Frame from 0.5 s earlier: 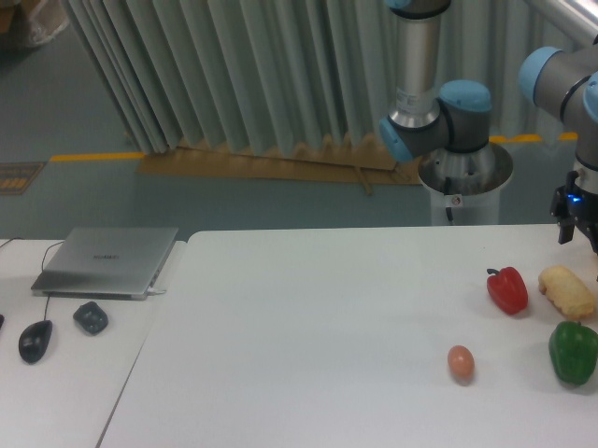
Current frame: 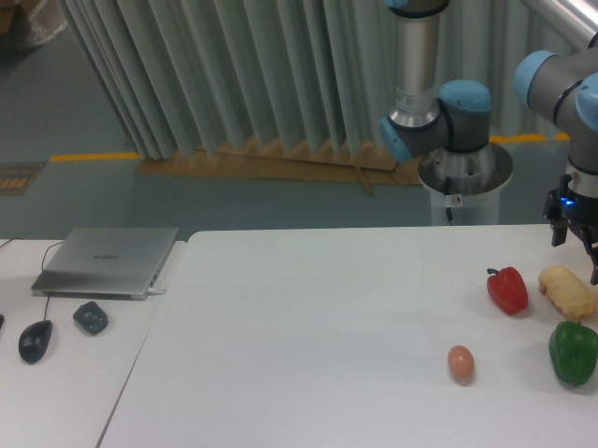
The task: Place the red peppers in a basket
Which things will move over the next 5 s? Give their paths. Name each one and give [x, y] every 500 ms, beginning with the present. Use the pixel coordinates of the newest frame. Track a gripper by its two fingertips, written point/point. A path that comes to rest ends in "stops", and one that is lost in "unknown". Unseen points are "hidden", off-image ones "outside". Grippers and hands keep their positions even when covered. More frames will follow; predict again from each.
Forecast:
robot gripper: [555, 245]/[594, 284] [547, 252]/[595, 283] [538, 259]/[596, 283] [512, 262]/[571, 273] [473, 265]/[528, 272] [482, 272]/[538, 278] [489, 279]/[546, 283] [483, 283]/[539, 285] [479, 285]/[533, 286] [485, 286]/[532, 287] [492, 284]/[534, 286]

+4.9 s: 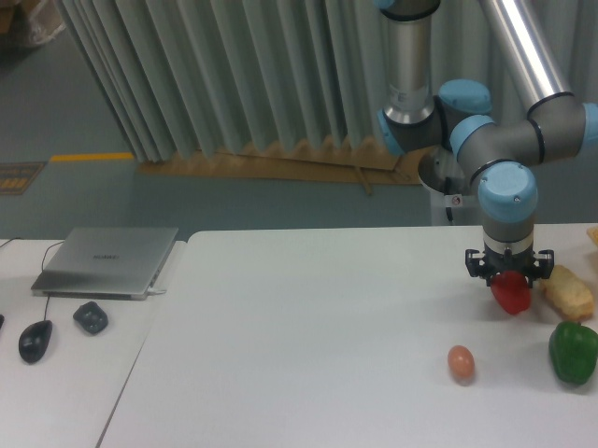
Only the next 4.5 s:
red bell pepper: [510, 291] [541, 278] [572, 264] [589, 257] hidden hidden hidden hidden hidden hidden
robot gripper: [489, 286]/[531, 287] [520, 270]/[557, 274] [552, 254]/[583, 261] [570, 245]/[596, 254] outside outside outside outside outside outside

